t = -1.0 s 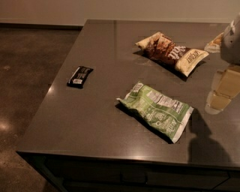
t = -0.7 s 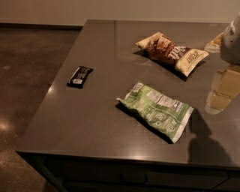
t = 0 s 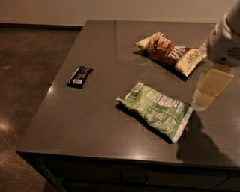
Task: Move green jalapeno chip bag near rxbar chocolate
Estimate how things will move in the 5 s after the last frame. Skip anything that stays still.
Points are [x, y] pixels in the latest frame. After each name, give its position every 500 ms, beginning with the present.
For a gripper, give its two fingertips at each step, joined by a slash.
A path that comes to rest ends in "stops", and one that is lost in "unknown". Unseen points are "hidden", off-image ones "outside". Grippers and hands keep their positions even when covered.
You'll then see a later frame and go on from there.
green jalapeno chip bag: [157, 111] [157, 111] [157, 111] [157, 111] [157, 111] [156, 109] [151, 104] [140, 97] [125, 93] [108, 90] [101, 84]
robot gripper with tan fingers: [198, 108]/[195, 52] [181, 115]/[187, 62] [164, 121]/[178, 72] [154, 127]/[170, 81] [144, 132]/[162, 89] [145, 126]/[158, 95] [148, 115]/[154, 103] [141, 106]/[145, 98] [126, 100]/[130, 94] [110, 97]/[114, 90] [103, 91]/[107, 85]

